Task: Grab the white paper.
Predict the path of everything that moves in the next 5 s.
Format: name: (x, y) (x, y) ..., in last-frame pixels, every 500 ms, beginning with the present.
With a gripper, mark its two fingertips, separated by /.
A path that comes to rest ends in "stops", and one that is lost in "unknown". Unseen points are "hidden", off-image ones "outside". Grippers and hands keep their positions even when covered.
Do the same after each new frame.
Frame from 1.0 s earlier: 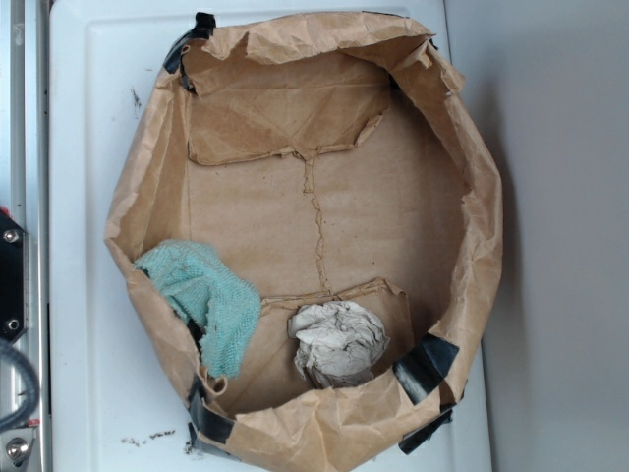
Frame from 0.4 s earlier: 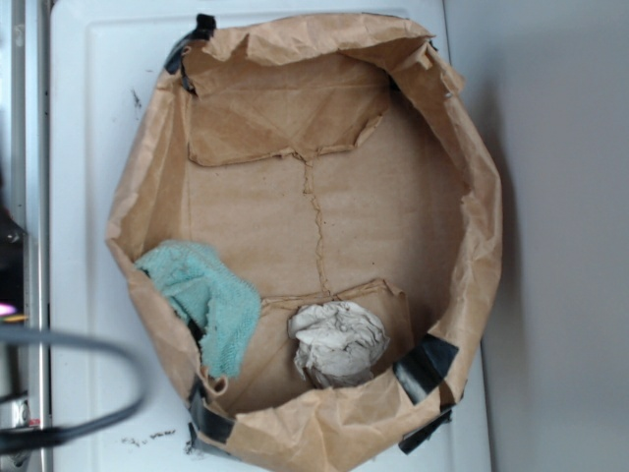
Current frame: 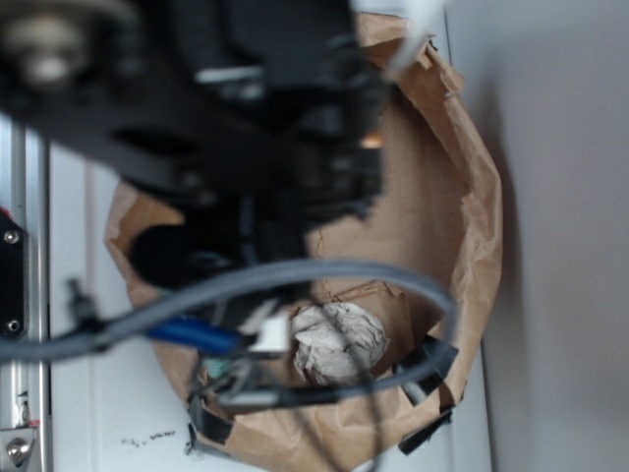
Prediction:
crumpled white paper: (338, 343) (338, 343) (338, 343) (341, 346) (344, 349) (347, 349) (350, 346) (362, 350) (374, 355) (387, 359) (395, 351)
black robot gripper: (201, 275)/(319, 285) (218, 261)/(307, 285) (265, 270)/(339, 295) (285, 295)/(358, 322) (305, 320)/(376, 348) (316, 324)/(385, 356) (322, 315)/(388, 352) (334, 321)/(397, 357) (346, 327)/(407, 362) (358, 333)/(416, 367) (367, 328)/(424, 359)

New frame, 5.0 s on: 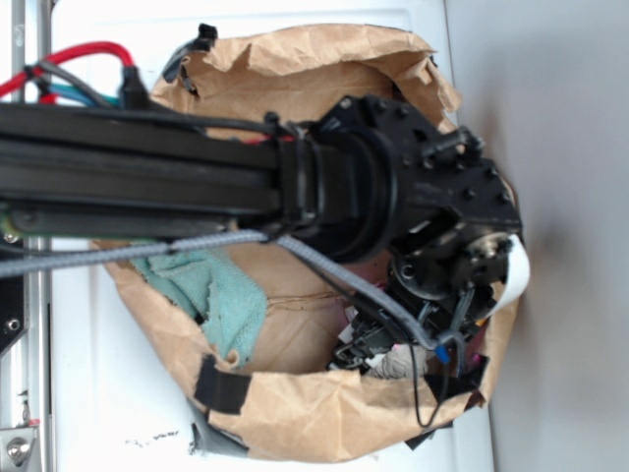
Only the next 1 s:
crumpled white paper: (395, 351) (398, 317) (362, 239)
black robot gripper: (367, 328)/(424, 359) (366, 294)/(431, 319) (329, 211)/(396, 228)

